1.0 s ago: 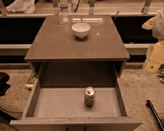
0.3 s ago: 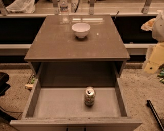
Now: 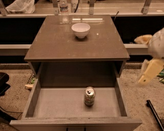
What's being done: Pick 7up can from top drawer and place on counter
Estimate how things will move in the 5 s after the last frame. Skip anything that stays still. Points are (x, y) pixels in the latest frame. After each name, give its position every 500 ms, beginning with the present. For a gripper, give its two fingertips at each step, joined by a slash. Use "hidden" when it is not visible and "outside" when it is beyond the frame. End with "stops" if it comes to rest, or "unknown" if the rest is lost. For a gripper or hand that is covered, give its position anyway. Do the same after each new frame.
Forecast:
7up can: (90, 96) (90, 96) (90, 96) (90, 96) (90, 96) (90, 96) (90, 97) (90, 97) (89, 97) (89, 95) (88, 91)
robot gripper with yellow fingers: (135, 41)/(137, 85) (122, 56)/(123, 96) (110, 61)/(109, 101) (107, 65)/(106, 103) (100, 73)/(100, 108) (94, 78)/(94, 110) (90, 82)/(90, 108) (87, 86)/(87, 103) (86, 88)/(85, 102) (85, 87)/(85, 100) (84, 82)/(84, 96)

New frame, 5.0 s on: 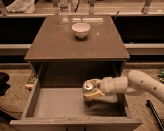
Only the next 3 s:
7up can: (88, 91) (84, 69) (76, 51) (64, 42) (54, 36) (51, 37) (51, 39)
robot gripper with yellow fingers: (84, 82)/(84, 96) (79, 60)/(78, 71) (70, 41)/(68, 51) (59, 33)/(57, 41) (50, 28)/(47, 35) (47, 29)/(44, 37) (47, 31)/(44, 39)

